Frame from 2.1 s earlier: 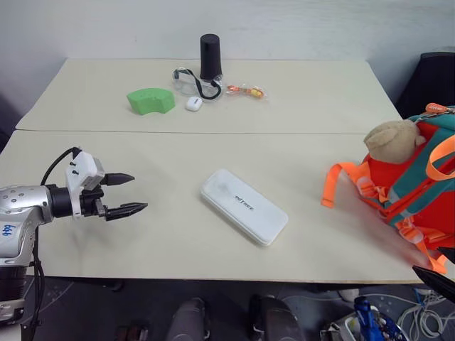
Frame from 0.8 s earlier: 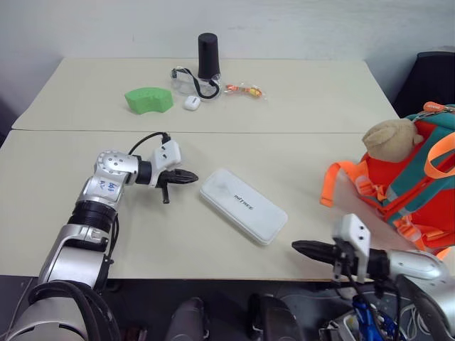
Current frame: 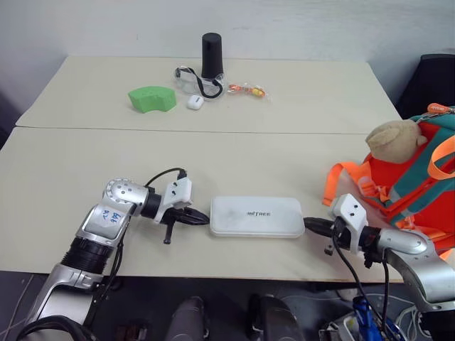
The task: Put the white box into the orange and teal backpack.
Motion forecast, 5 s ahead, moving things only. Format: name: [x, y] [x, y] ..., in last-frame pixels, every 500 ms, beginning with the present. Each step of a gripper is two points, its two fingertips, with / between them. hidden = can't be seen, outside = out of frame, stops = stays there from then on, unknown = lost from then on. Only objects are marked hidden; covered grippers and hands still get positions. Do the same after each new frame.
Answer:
white rectangular box: [256, 217] [256, 217] [256, 217] [254, 207] [246, 196] [234, 180] [235, 170] [237, 159] [237, 151] [227, 146] [218, 141]
orange and teal backpack: [425, 179] [425, 179] [425, 179] [425, 179] [425, 179] [425, 178] [424, 170] [422, 163] [421, 160] [414, 158] [408, 157]
beige plush keychain: [392, 141] [392, 141] [392, 141] [392, 141] [392, 141] [395, 139] [391, 127] [387, 114] [390, 106] [379, 109] [368, 112]
left gripper: [210, 222]/[209, 220] [196, 213]/[188, 204] [229, 211]/[217, 209] [248, 203]/[239, 204] [233, 196]/[226, 196] [210, 187]/[203, 185] [213, 178]/[205, 176] [215, 169]/[207, 166] [215, 162]/[208, 159] [208, 157]/[200, 154] [201, 151]/[193, 149]
right gripper: [303, 222]/[304, 220] [304, 215]/[304, 212] [299, 212]/[300, 210] [301, 216]/[301, 213] [323, 219]/[329, 215] [396, 211]/[427, 200] [388, 192]/[414, 185] [380, 174]/[402, 169] [365, 168]/[385, 162] [353, 162]/[371, 158] [341, 156]/[357, 153]

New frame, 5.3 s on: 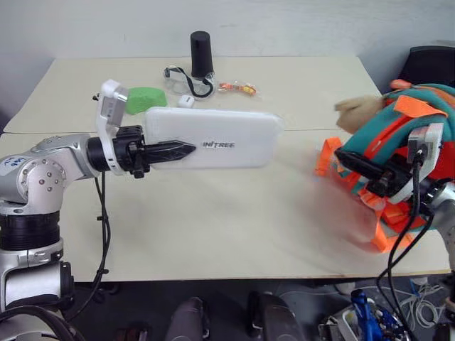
white rectangular box: [212, 138] [182, 123] [187, 135] [204, 146] [238, 158] [214, 148] [207, 152] [223, 159] [242, 171] [278, 173] hidden
orange and teal backpack: [404, 156] [350, 165] [331, 169] [331, 180] [339, 185] [338, 187] [335, 185] stops
beige plush keychain: [361, 114] [277, 163] [268, 177] [275, 190] [270, 185] [277, 195] [276, 198] [272, 202] [264, 211] [265, 207] [253, 196]
left gripper: [196, 148]/[189, 146] [171, 133]/[165, 131] [173, 146]/[167, 143] [188, 158]/[181, 153] [224, 170]/[218, 162] [200, 160]/[196, 152] [192, 164]/[188, 156] [210, 171]/[206, 162] [229, 182]/[226, 173] [265, 186]/[263, 176] [290, 188]/[289, 179]
right gripper: [334, 152]/[348, 151] [312, 219]/[320, 210] [308, 225]/[315, 216] [312, 238]/[319, 229] [311, 242]/[318, 233] [310, 246]/[317, 237] [308, 244]/[315, 235] [306, 242]/[313, 233] [303, 242]/[310, 232] [301, 240]/[308, 231] [295, 237]/[302, 228]

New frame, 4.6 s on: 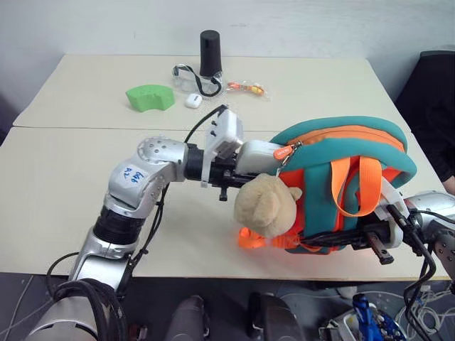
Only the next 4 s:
orange and teal backpack: [335, 184] [333, 183] [324, 180] [315, 176] [313, 175] [312, 176] [314, 178] [310, 176] [308, 173]
beige plush keychain: [266, 205] [250, 193] [256, 197] [267, 202] [272, 201] [275, 198] [246, 177] [222, 209] [225, 222]
left gripper: [274, 186]/[272, 176] [294, 189]/[293, 180] [271, 192]/[274, 165] [243, 195]/[250, 151] [252, 206]/[259, 166] [263, 203]/[265, 179] [232, 180]/[233, 163] [210, 210]/[213, 197] [216, 224]/[220, 216]
right gripper: [301, 240]/[308, 231] [294, 237]/[301, 227] [292, 227]/[299, 219] [290, 216]/[297, 211] [290, 215]/[296, 210] [289, 217]/[295, 212] [288, 218]/[295, 213] [290, 213]/[298, 209] [292, 210]/[299, 205]

